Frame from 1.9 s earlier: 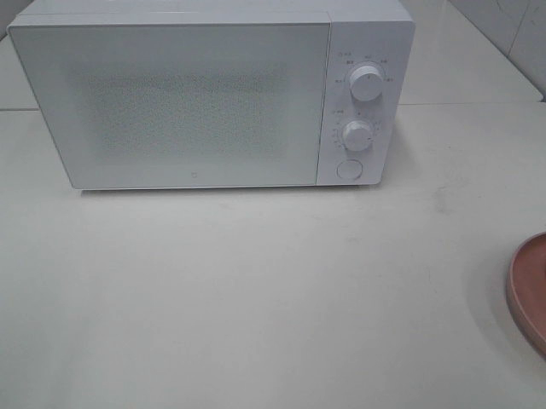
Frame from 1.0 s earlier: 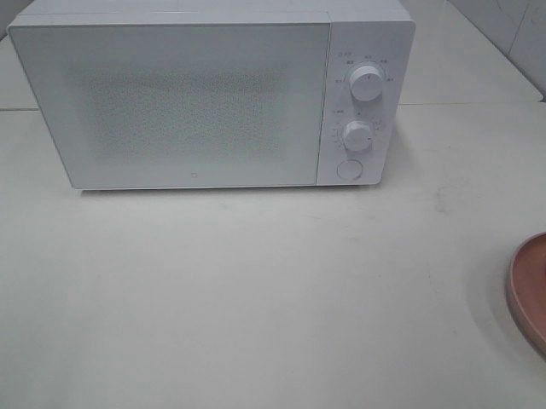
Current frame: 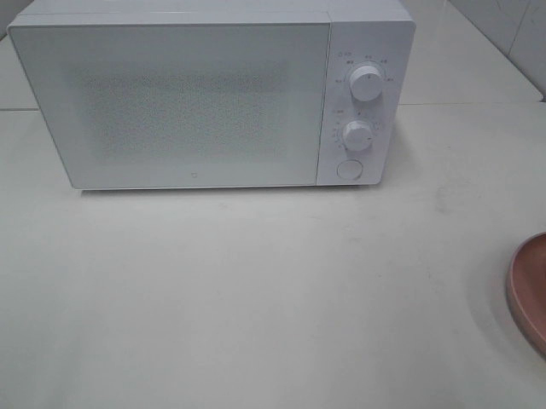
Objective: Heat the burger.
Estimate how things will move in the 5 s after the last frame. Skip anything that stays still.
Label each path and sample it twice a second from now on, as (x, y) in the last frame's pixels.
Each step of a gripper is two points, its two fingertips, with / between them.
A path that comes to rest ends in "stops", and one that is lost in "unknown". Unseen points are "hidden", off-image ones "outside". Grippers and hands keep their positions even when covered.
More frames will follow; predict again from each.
black robot gripper: outside outside (503, 107)/(508, 99) (474, 126)/(480, 120) (426, 158)/(432, 154) (391, 177)/(397, 174) (384, 171)/(391, 169) (397, 161)/(402, 161) (410, 169)/(411, 176) (398, 181)/(399, 188) (386, 194)/(386, 201)

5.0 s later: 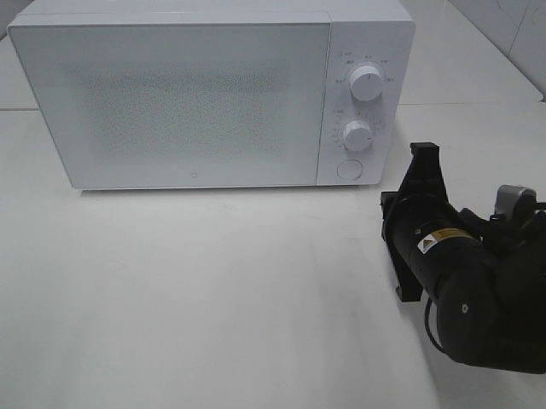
white microwave door: (181, 106) (181, 106) (181, 106) (181, 106) (181, 106) (180, 117) (152, 155) (129, 176) (125, 179) stops
black robot gripper: (386, 194)/(386, 201) (363, 180)/(363, 186) (355, 171)/(356, 177) (349, 170)/(350, 175) (346, 168)/(347, 173) (348, 166)/(349, 171) (348, 165)/(349, 170) (347, 165)/(348, 170) (355, 180)/(357, 186) (365, 200)/(368, 206) (383, 233)/(388, 238)

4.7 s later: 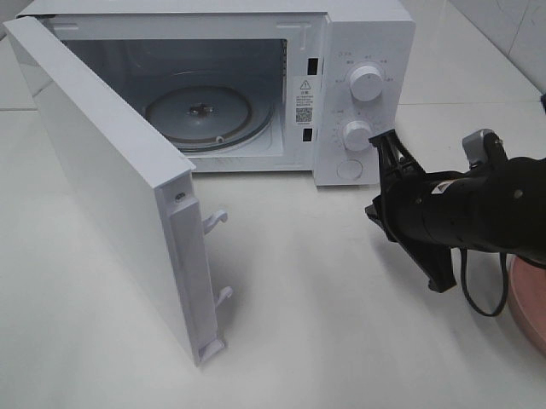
black robot gripper: (369, 208)/(372, 214) (393, 250)/(398, 254) (417, 292)/(424, 294) (463, 295)/(471, 298) (493, 298)/(516, 291) (501, 323)/(536, 311) (484, 338)/(528, 321) (484, 344)/(527, 323) (507, 338)/(528, 324) (522, 334)/(532, 327) (535, 333)/(542, 325)

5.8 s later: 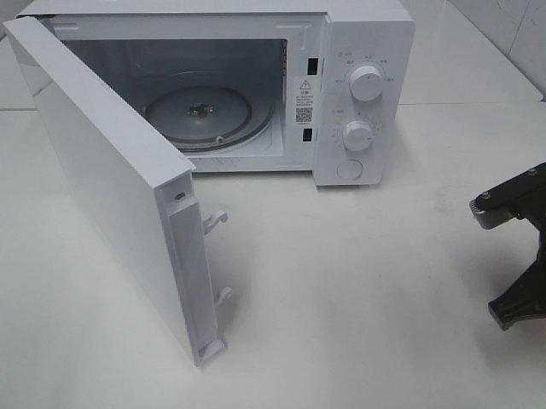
pink plate: hidden hidden (544, 247) (544, 243) (516, 241) (472, 232) (429, 223) (397, 216) (369, 210) (353, 209) (343, 210)
burger: hidden hidden hidden (544, 198) (509, 199) (455, 192) (401, 185) (366, 181) (336, 178) (319, 181) (311, 186)
black robot gripper: (544, 314)/(544, 306) (544, 301)/(544, 293) (544, 293)/(544, 285) (542, 281)/(544, 271) (520, 273)/(522, 262) (494, 251)/(496, 240) (468, 230)/(470, 218) (443, 224)/(444, 213) (424, 224)/(426, 213) (416, 228)/(419, 217) (412, 233)/(415, 221)

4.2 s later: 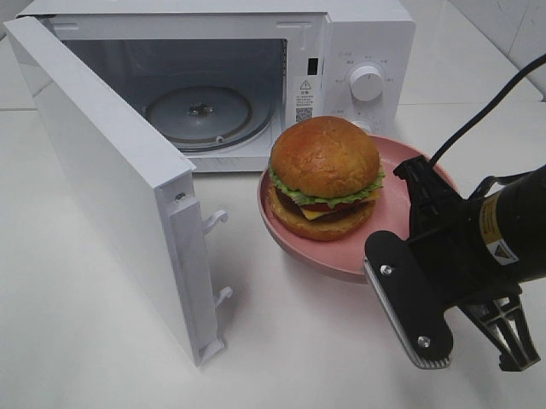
pink plate: (358, 208) (349, 209) (333, 205) (294, 179) (262, 161) (232, 145) (218, 134) (208, 121) (200, 110) (201, 107) (200, 99)
burger: (324, 178) (316, 183) (302, 181) (267, 154) (234, 137) (202, 124) (190, 112) (184, 98) (179, 86) (182, 82) (178, 78)
black robot gripper: (418, 225)/(421, 214) (414, 230)/(417, 219) (403, 227)/(406, 216) (360, 195)/(363, 185) (322, 174)/(325, 165) (285, 155)/(288, 147) (265, 144)/(268, 135) (251, 132)/(253, 124) (239, 121)/(241, 114) (235, 119)/(237, 112) (227, 113)/(229, 105)

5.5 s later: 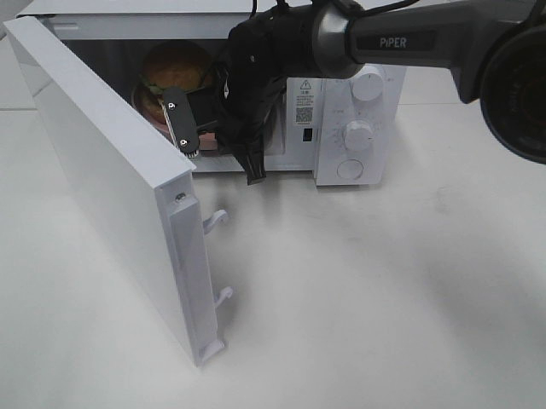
black robot gripper: (223, 120)/(224, 112) (220, 121)/(222, 111) (218, 130)/(221, 110) (227, 153)/(233, 101) (232, 157)/(241, 92) (244, 154)/(254, 89) (267, 152)/(279, 87) (300, 166)/(320, 102) (358, 180)/(384, 131) outside outside

